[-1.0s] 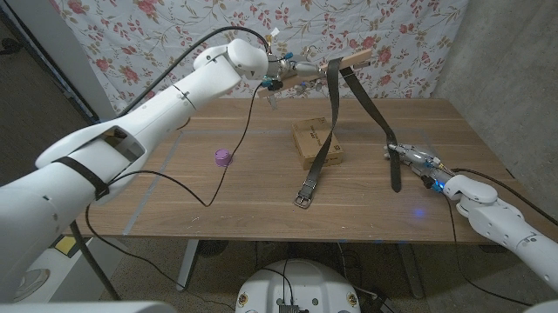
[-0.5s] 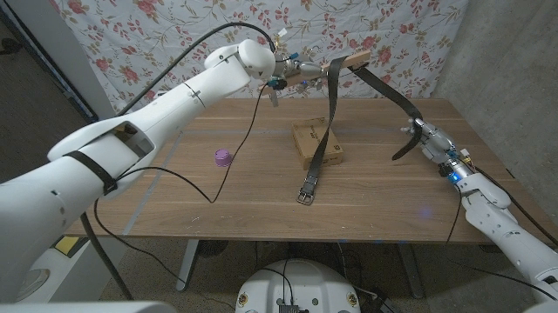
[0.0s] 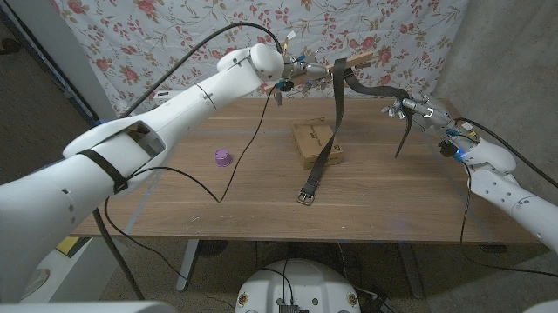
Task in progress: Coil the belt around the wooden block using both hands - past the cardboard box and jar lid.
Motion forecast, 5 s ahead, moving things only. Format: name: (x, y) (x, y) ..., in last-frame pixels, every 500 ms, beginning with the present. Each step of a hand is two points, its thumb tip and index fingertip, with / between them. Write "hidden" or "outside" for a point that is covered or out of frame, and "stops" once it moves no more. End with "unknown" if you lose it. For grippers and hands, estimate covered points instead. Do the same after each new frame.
black leather belt: (350, 119) (356, 121) (362, 120) (369, 112) (371, 106) (370, 108) (369, 112) (389, 91) (382, 81) (380, 79) (377, 92)
long wooden block: (323, 72) (329, 83) (335, 95) (341, 105) (345, 105) (353, 101) (357, 85) (350, 74) (348, 63) (345, 60) (337, 67)
left robot hand: (324, 74)/(330, 79) (332, 84)/(335, 92) (339, 95)/(339, 104) (342, 106)/(341, 113) (346, 107)/(345, 116) (350, 102)/(352, 111) (353, 89)/(355, 96) (355, 78)/(353, 88) (353, 66)/(351, 77) (349, 63)/(349, 73) (344, 66)/(345, 76)
right robot hand: (401, 101)/(390, 110) (405, 87)/(393, 95) (410, 69)/(397, 76) (412, 39)/(404, 46) (401, 23)/(397, 31) (397, 29)/(395, 38) (406, 56)/(405, 63) (398, 95)/(397, 103) (391, 120)/(387, 128) (392, 129)/(387, 138) (401, 130)/(393, 139)

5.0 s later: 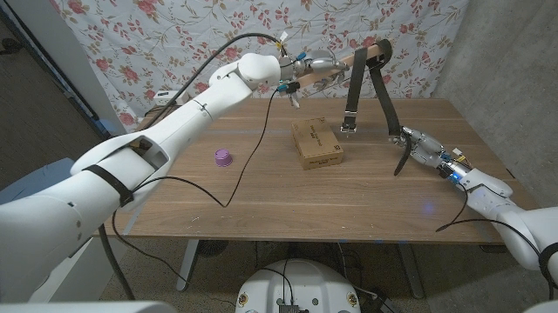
black leather belt: (377, 92) (378, 97) (367, 94) (357, 90) (352, 79) (353, 69) (353, 78) (352, 93) (359, 103) stops
long wooden block: (337, 67) (337, 73) (337, 80) (334, 94) (333, 96) (331, 98) (330, 98) (330, 98) (331, 98) (330, 98) (326, 98)
left robot hand: (344, 66)/(345, 76) (342, 73)/(343, 81) (342, 80)/(341, 88) (340, 87)/(337, 96) (340, 89)/(337, 98) (340, 91)/(336, 99) (340, 91)/(335, 99) (339, 91)/(335, 100) (339, 90)/(336, 101) (338, 90)/(335, 100) (333, 91)/(330, 100)
right robot hand: (401, 130)/(393, 139) (414, 123)/(405, 131) (385, 91)/(380, 99) (359, 64)/(357, 73) (351, 36)/(347, 45) (354, 10)/(349, 20) (350, 4)/(345, 12) (343, 2)/(337, 9) (337, 2)/(326, 4) (343, 0)/(325, 6) (347, 0)/(327, 9)

